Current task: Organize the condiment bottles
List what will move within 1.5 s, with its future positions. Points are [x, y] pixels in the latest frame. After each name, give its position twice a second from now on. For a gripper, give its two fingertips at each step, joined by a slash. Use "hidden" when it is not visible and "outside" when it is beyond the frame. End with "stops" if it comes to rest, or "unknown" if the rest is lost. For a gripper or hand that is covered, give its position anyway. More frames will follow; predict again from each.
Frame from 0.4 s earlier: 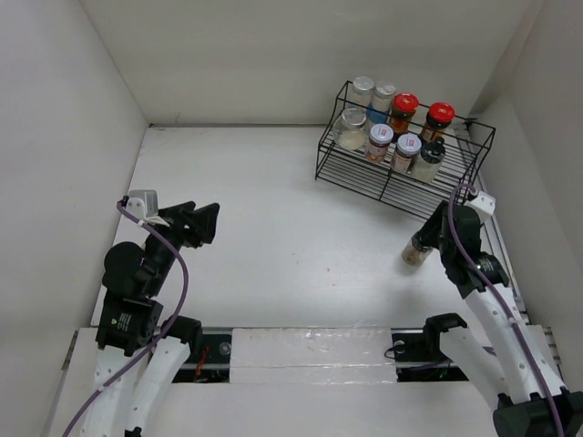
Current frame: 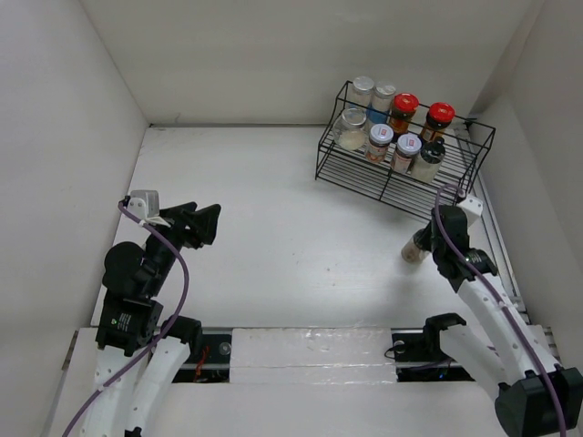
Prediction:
black-capped spice bottle: [417, 247] [444, 199] [461, 165] [458, 169]
robot's right gripper: [425, 232]/[434, 237] [449, 198]/[460, 202] [475, 147]/[486, 153] [464, 155]/[475, 160]

